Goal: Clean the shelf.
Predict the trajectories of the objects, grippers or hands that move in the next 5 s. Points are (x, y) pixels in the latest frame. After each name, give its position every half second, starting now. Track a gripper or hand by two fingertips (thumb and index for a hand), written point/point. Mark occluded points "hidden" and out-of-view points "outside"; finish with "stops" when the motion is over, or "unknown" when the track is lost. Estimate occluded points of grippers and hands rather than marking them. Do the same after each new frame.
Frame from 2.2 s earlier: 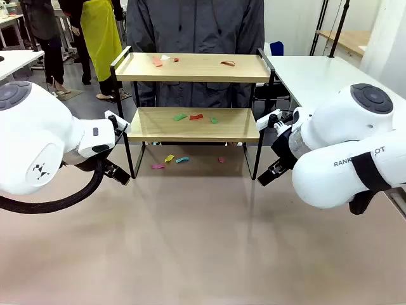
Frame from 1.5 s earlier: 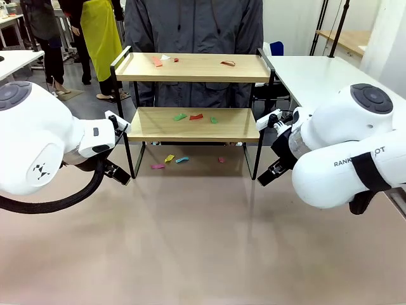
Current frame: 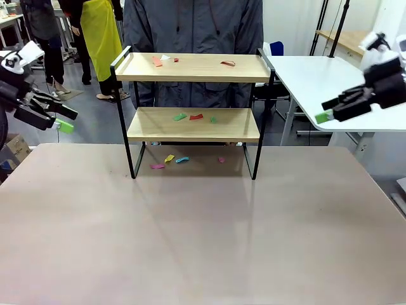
turquoise microfiber duster: hidden hidden hidden hidden hidden hidden hidden hidden (126, 88) (119, 84) (111, 80)
human hand: outside outside outside outside outside outside outside outside (124, 85)/(115, 93) (113, 83)/(105, 92) (102, 81)/(96, 90)
robot's left gripper: (73, 131)/(77, 117) (79, 135)/(83, 122) (75, 131)/(80, 118) (66, 121)/(72, 107) (58, 128)/(68, 109) (60, 130)/(69, 113) stops
robot's right gripper: (323, 109)/(317, 119) (332, 121)/(330, 128) (336, 120)/(335, 128) (352, 116)/(357, 130) (361, 114)/(368, 130) (364, 113)/(370, 130) stops

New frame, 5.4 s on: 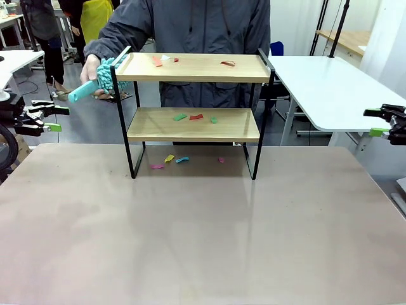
turquoise microfiber duster: (105, 78) (104, 78) (102, 77) (101, 75) (100, 75) (99, 75) (99, 76) (98, 76) stops
human hand: (93, 79)/(88, 89) (93, 78)/(88, 89) (91, 78)/(87, 88) (90, 78)/(85, 88) (88, 78)/(85, 88) (88, 78)/(84, 88) (88, 78)/(85, 89) (89, 78)/(85, 90) (87, 78)/(85, 91) (85, 79)/(85, 92) (95, 89)/(94, 101)
robot's left gripper: (62, 129)/(69, 112) (62, 129)/(69, 112) (54, 95)/(57, 84) (56, 54)/(48, 49) (75, 60)/(52, 58) (72, 58)/(50, 55) (81, 78)/(52, 73) (91, 94)/(63, 89) (80, 99)/(80, 99) (82, 100)/(79, 100) (77, 100)/(73, 100)

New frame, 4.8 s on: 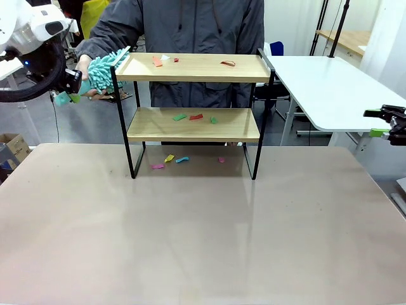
turquoise microfiber duster: (96, 76) (96, 79) (96, 81) (90, 83) (59, 93) (45, 125) (53, 155) (57, 165) stops
human hand: (84, 79)/(85, 93) (112, 105)/(106, 113) outside outside outside outside outside outside outside (196, 42)/(197, 43) (201, 50)/(198, 57)
robot's left gripper: (79, 101)/(75, 100) (78, 101)/(74, 101) (78, 101)/(74, 101) (72, 100)/(68, 100) outside outside outside outside stops

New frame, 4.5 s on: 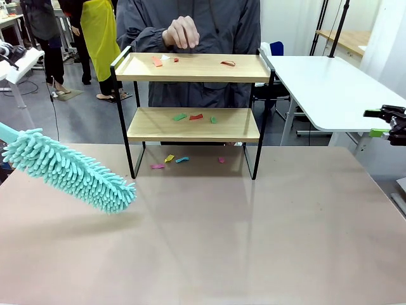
turquoise microfiber duster: (58, 166) (58, 166) (58, 166) (58, 166) (70, 156) (141, 99) (201, 44) (239, 12) (245, 16) (263, 25) (266, 36)
human hand: (196, 42)/(197, 43) (201, 50)/(198, 57) (200, 50)/(197, 57) (202, 50)/(199, 57) (202, 50)/(199, 57) (201, 50)/(199, 57) (201, 51)/(198, 57) (196, 48)/(197, 47) (187, 85)/(181, 92) outside outside
robot's left gripper: outside outside outside outside outside (26, 76)/(29, 73) outside (192, 11)/(185, 10) (196, 9)/(189, 8) (266, 38)/(258, 39) (272, 53)/(265, 54)

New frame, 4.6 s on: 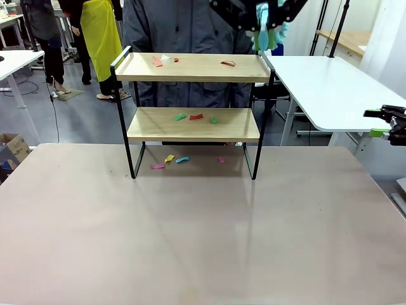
turquoise microfiber duster: (268, 27) (265, 39) (263, 50) (260, 62) (238, 60) (188, 59) (131, 58) (129, 40) (124, 37) (134, 4) (143, 27)
coral paper scrap: (157, 61) (157, 61) (157, 61) (157, 61) (157, 61) (157, 61) hidden (93, 191) stops
white paper scrap: (165, 57) (165, 57) (165, 57) (165, 57) (165, 57) hidden hidden (107, 156) stops
small red paper scrap: (176, 60) (176, 60) (176, 60) (176, 60) (176, 60) hidden hidden (141, 162) stops
curled orange paper strip: (228, 63) (228, 63) (228, 63) (228, 63) (221, 63) hidden hidden (124, 176) stops
robot's left gripper: (269, 43)/(261, 44) (274, 58)/(267, 59) (268, 76)/(262, 77) (269, 81)/(263, 82) (248, 78)/(241, 79) (193, 79)/(187, 79) (134, 80)/(128, 79) (116, 62)/(109, 60) (119, 62)/(113, 60) outside (71, 43)/(69, 41)

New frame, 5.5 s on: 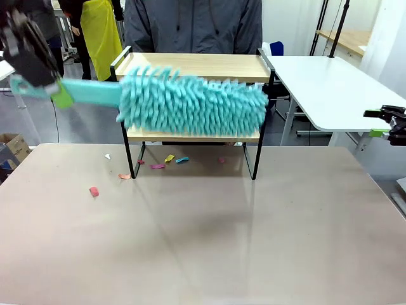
turquoise microfiber duster: (152, 101) (117, 177) (107, 188) (107, 189) (107, 189) (107, 189) (107, 189) (107, 189) (107, 189) (129, 182) (179, 168)
human hand: outside outside outside outside outside (187, 121)/(181, 130) (202, 140)/(200, 149) (202, 140)/(200, 149) (202, 140)/(200, 149) (202, 140)/(200, 149) outside
robot's left gripper: (67, 103)/(67, 100) (39, 161)/(41, 157) (28, 160)/(30, 157) (28, 162)/(30, 159) (28, 162)/(30, 159) (28, 162)/(30, 159) (28, 162)/(30, 159) (28, 162)/(30, 159) (28, 162)/(30, 159) (43, 160)/(45, 157) (120, 164)/(118, 162)

